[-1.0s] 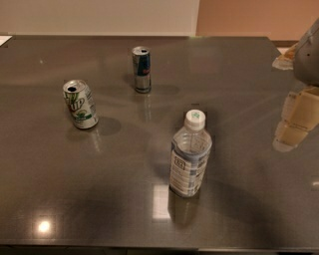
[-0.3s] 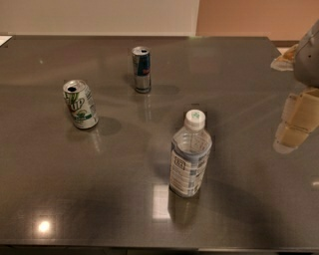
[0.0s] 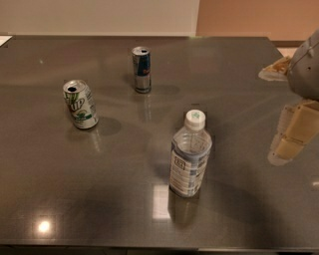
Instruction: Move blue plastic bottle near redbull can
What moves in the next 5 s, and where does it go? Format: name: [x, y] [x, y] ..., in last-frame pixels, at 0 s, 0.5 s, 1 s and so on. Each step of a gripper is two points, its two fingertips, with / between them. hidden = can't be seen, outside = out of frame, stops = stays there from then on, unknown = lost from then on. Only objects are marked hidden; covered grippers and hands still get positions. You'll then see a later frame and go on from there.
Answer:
clear plastic bottle with blue label: [190, 156] [190, 156] [190, 156] [190, 156] [190, 156] [190, 157] [192, 157] [192, 136] [190, 106] [189, 82] [189, 68]
robot gripper: [275, 162]/[260, 75] [262, 175]/[243, 86] [238, 187]/[216, 97] [225, 193]/[203, 102] [212, 200]/[192, 107] [195, 179]/[183, 125] [188, 171]/[180, 131] [186, 149]/[181, 111] [184, 118]/[180, 81] [183, 90]/[181, 59] [183, 73]/[181, 46]

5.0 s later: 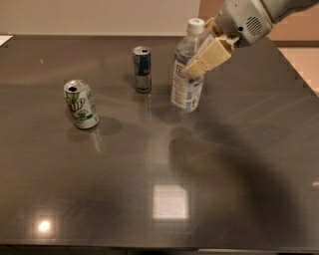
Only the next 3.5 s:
clear plastic bottle with blue label: [189, 68] [188, 64] [186, 61] [181, 63] [176, 65] [172, 66] [170, 66] [168, 66]
robot gripper: [183, 73]/[181, 46] [182, 68]/[180, 44] [179, 64]/[177, 42] [173, 65]/[172, 44] [168, 67]/[167, 47] [163, 68]/[163, 48] [161, 68]/[161, 48] [160, 68]/[160, 48]

